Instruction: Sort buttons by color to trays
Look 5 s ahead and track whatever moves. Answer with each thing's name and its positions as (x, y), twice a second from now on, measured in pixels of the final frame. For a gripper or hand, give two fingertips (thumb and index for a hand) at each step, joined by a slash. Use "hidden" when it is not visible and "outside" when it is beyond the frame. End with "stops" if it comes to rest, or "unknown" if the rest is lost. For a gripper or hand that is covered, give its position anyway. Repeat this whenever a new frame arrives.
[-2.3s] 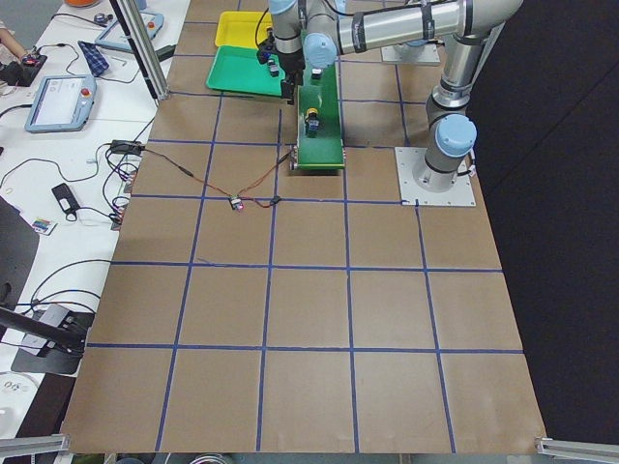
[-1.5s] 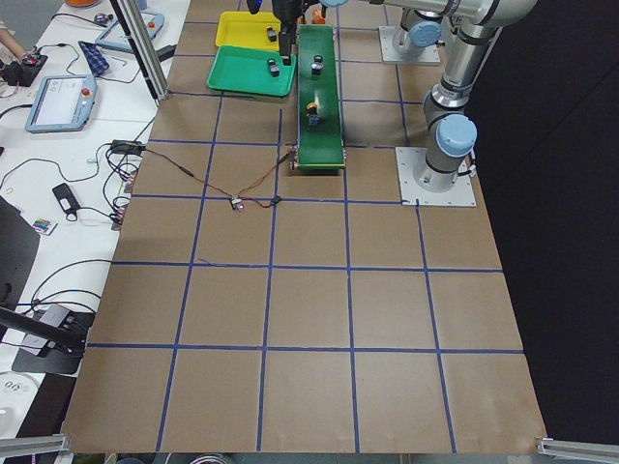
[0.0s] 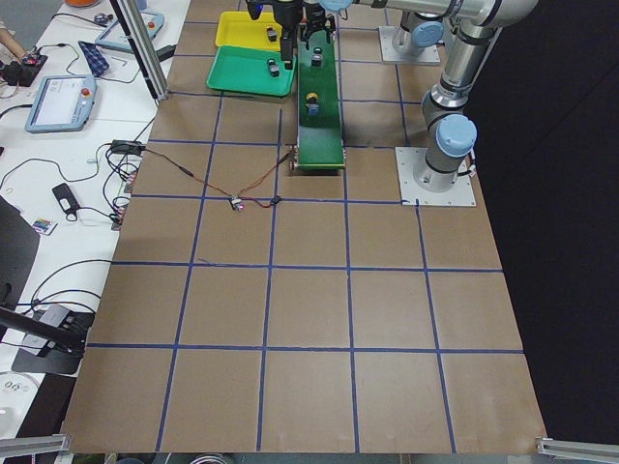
yellow-capped push button: (312, 102) (312, 99) (312, 96) (312, 93) (312, 90) (311, 87) (311, 84) (311, 82) (310, 79) (310, 76) (310, 72)
black push button with green cap: (316, 57) (317, 54) (318, 51) (304, 49) (287, 48) (270, 47) (266, 55) (263, 63) (260, 69) stops
robot's right gripper: (310, 51)/(329, 45) (310, 53)/(329, 46) (315, 56)/(327, 51) (311, 51)/(320, 48) (289, 46)/(298, 44) (261, 50)/(270, 49) (254, 54)/(266, 53) (262, 42)/(281, 39) (285, 24)/(305, 19) (295, 27)/(315, 20) (296, 28)/(316, 22)

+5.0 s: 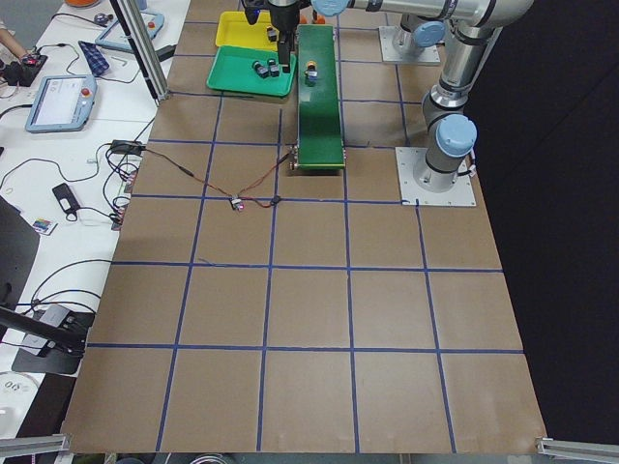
yellow-capped push button: (310, 72) (310, 67) (310, 64) (310, 62) (310, 59) (310, 56) (309, 52) (297, 45) (281, 34) (264, 24) (259, 34)
robot's right gripper: (296, 28)/(316, 21) (302, 36)/(322, 29) (303, 45)/(323, 39) (305, 50)/(324, 45) (304, 54)/(324, 49) (303, 59)/(321, 53) (307, 58)/(315, 56) (297, 40)/(305, 37) (270, 25)/(278, 23) (258, 25)/(268, 21) (272, 1)/outside

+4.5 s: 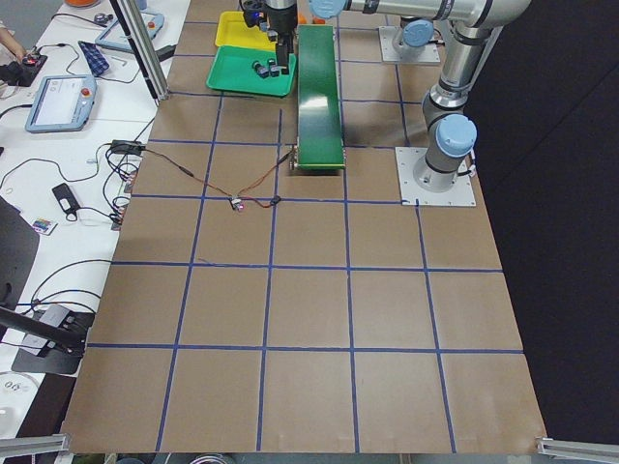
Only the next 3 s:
yellow-capped push button: (262, 23) (259, 35) stops
human hand: (28, 56)/(25, 62) outside outside outside (6, 64)/(4, 69) stops
robot's right gripper: (258, 25)/(269, 20) outside outside outside outside outside outside

